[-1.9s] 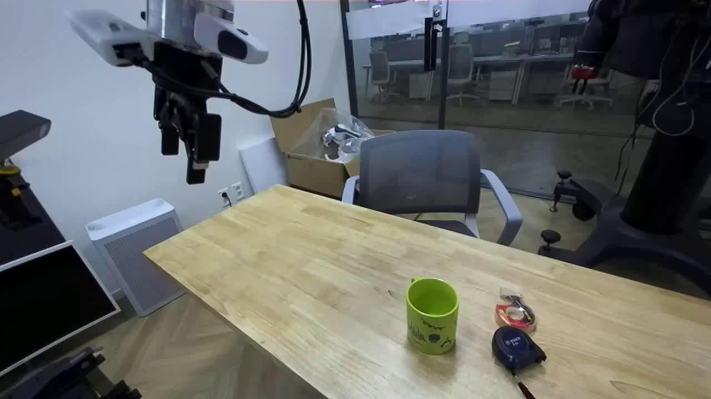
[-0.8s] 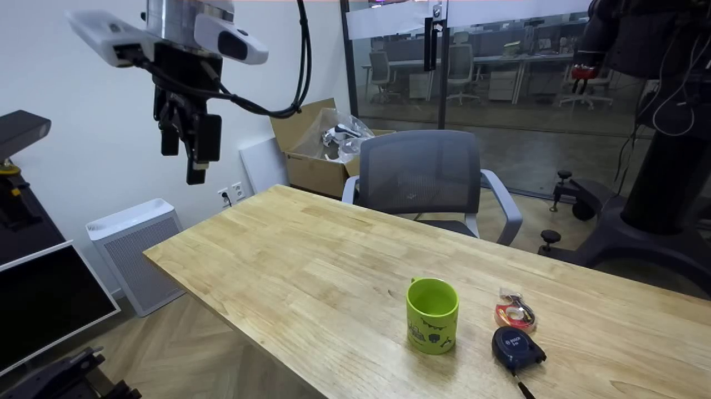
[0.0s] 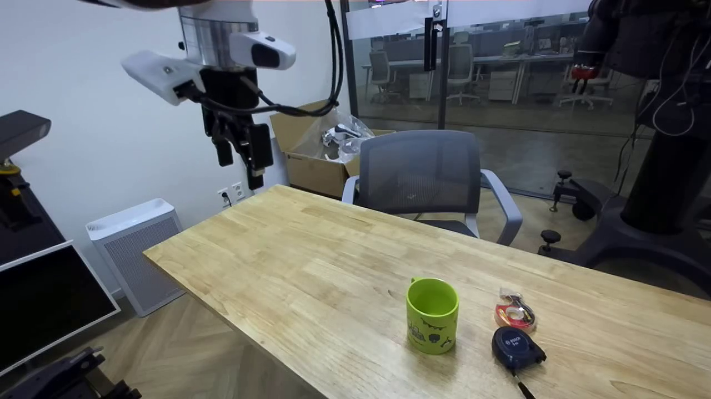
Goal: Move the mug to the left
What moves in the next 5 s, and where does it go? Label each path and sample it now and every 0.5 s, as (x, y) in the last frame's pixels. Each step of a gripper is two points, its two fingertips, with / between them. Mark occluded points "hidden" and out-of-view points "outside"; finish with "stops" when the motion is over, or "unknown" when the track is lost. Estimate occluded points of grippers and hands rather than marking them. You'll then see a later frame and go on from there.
gripper: (257, 185)/(229, 164) (286, 188)/(257, 170) (315, 203)/(286, 183) (345, 218)/(316, 194) (382, 229)/(352, 201) (413, 226)/(382, 199) (429, 224)/(398, 199) (429, 235)/(399, 209) (430, 234)/(400, 208) (427, 249)/(397, 222) (425, 277)/(396, 248)

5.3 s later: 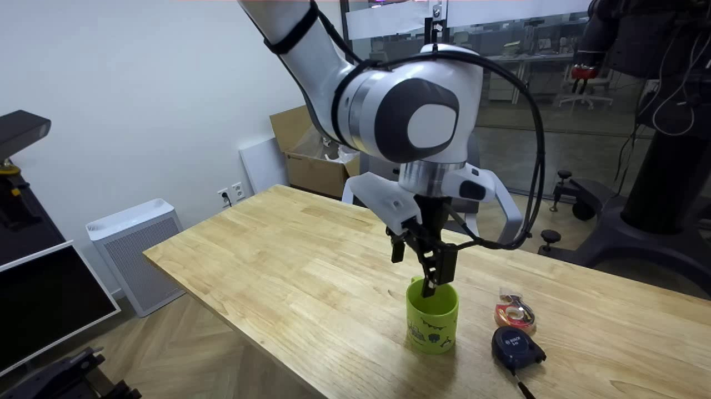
green printed mug: (432, 316) (431, 316) (431, 317) (435, 319) (443, 320) (447, 315) (438, 290) (413, 283) (393, 278) (375, 273) (365, 272)
gripper: (427, 294)/(398, 263) (436, 309)/(407, 277) (442, 309)/(414, 279) (436, 300)/(421, 285) (437, 303)/(433, 298) (439, 294)/(435, 291) (432, 271)/(429, 268) (410, 266)/(407, 263) (384, 260)/(381, 258) (365, 256)/(362, 254) (350, 254)/(347, 253)

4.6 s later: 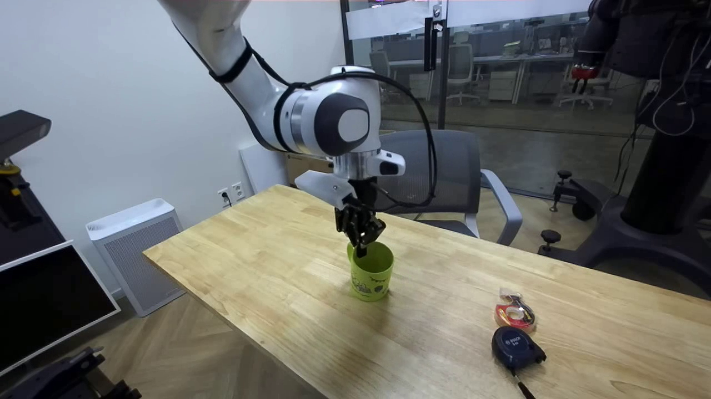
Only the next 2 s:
green printed mug: (371, 272) (363, 272) (355, 272) stops
gripper: (361, 255)/(358, 253) (348, 255)/(345, 253) (341, 257)/(338, 256) (342, 258)/(338, 256) (354, 263)/(337, 254)

